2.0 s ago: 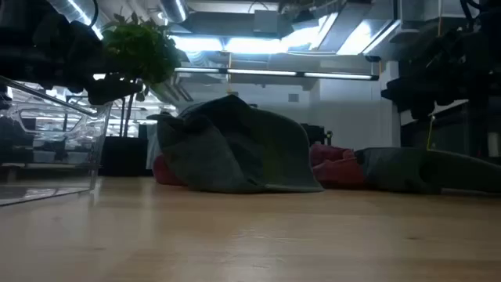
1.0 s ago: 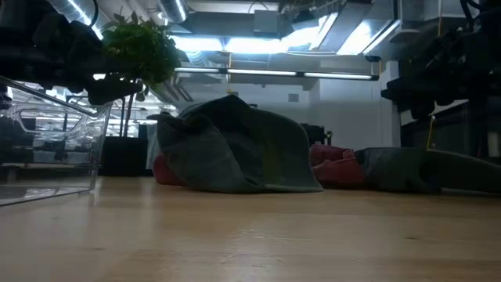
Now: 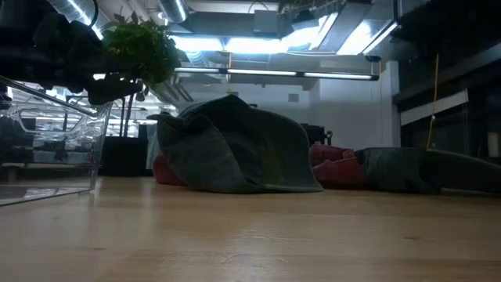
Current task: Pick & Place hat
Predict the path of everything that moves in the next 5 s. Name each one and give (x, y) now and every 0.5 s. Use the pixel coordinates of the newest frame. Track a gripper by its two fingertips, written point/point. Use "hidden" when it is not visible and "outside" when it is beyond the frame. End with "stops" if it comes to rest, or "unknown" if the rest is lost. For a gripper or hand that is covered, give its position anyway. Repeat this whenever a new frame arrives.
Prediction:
green baseball cap: (237, 146) (237, 146) (237, 146) (237, 146) (237, 146) (237, 146) (237, 146) (244, 91) (249, 43) (250, 28) (251, 12)
robot's left gripper: (144, 94)/(135, 75) (144, 94)/(135, 75) (144, 94)/(135, 75) (144, 95)/(135, 75) (144, 94)/(135, 75) (144, 94)/(135, 75) (144, 94)/(135, 75) (144, 95)/(135, 75) (145, 89)/(136, 67) (146, 46)/(137, 15) (134, 1)/outside
robot's right gripper: (393, 26)/(387, 37) (341, 36)/(339, 46) (277, 42)/(278, 51) (256, 36)/(258, 53) (290, 92)/(289, 95) (290, 115)/(288, 112) (290, 137)/(287, 134) (296, 108)/(296, 108) (301, 29)/(301, 29) (298, 3)/(298, 4) (299, 6)/(298, 6)

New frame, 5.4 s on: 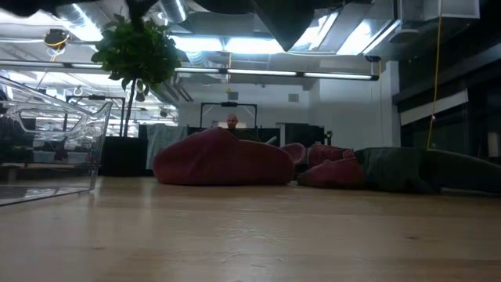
green baseball cap: (252, 0) (251, 0) (251, 0) (250, 0) (250, 0) (254, 1) (248, 8) (204, 19) (222, 26) (233, 23) (239, 22)
robot's right gripper: (299, 7)/(299, 7) (298, 3)/(298, 3) (294, 12)/(294, 12) (291, 4)/(291, 5) (291, 4)/(291, 4) (291, 4)/(291, 5) (295, 7)/(296, 16) outside/(287, 6) outside outside outside

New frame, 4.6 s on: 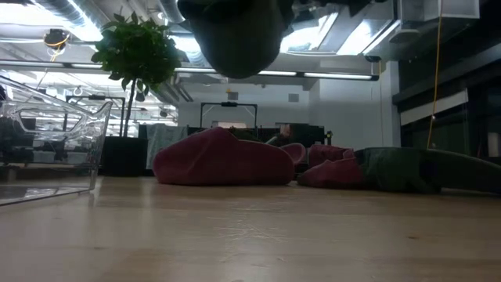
green baseball cap: (235, 22) (241, 22) (245, 23) (244, 26) (243, 29) (296, 24) (384, 13) (447, 19) (472, 51) (497, 82) hidden
robot's right gripper: outside outside outside outside (237, 8)/(237, 8) outside outside outside outside outside outside

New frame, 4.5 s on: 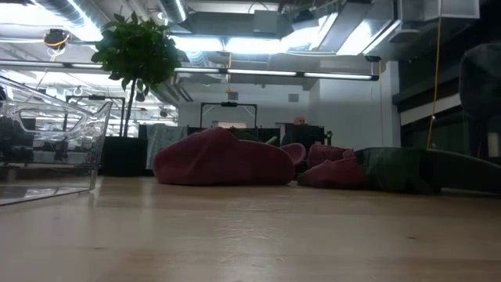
robot's left gripper: outside outside outside outside outside outside (213, 17)/(222, 4) (212, 53)/(222, 45) (202, 63)/(212, 59) (190, 66)/(198, 68) (188, 64)/(196, 67)
robot's right gripper: outside outside outside outside outside outside (263, 31)/(265, 43) (251, 76)/(252, 84) (258, 122)/(267, 129) (262, 145)/(274, 151) (268, 137)/(278, 141)

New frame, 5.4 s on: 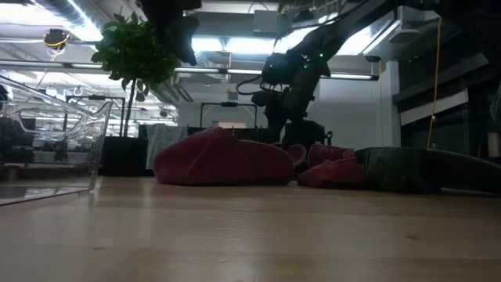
green baseball cap: hidden (233, 147) (221, 125) (217, 38) (220, 26) (224, 15) (227, 5) (225, 1) (224, 2) (212, 7) (213, 12)
red baseball cap: (224, 158) (229, 161) (238, 161) stops
robot's left gripper: (187, 65)/(195, 68) (187, 65)/(196, 67) (186, 22)/(197, 15) outside outside outside outside outside outside outside outside
robot's right gripper: (269, 145)/(279, 151) (261, 144)/(262, 145) (256, 114)/(256, 114) (253, 34)/(253, 34) outside (250, 5)/(250, 5) outside outside outside outside outside

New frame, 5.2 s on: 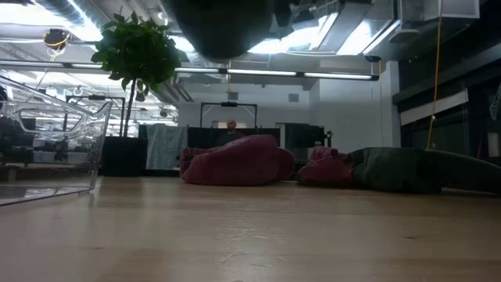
green baseball cap: (219, 13) (232, 14) (245, 15) (258, 16) (267, 15) (275, 31) (292, 57) (336, 41) (386, 29) (432, 11) (466, 2)
robot's left gripper: outside outside outside outside outside outside outside (233, 0)/outside outside stops
robot's right gripper: outside outside outside outside outside outside (274, 44)/(274, 45) (316, 23)/(316, 24) (348, 2)/(349, 4) outside outside

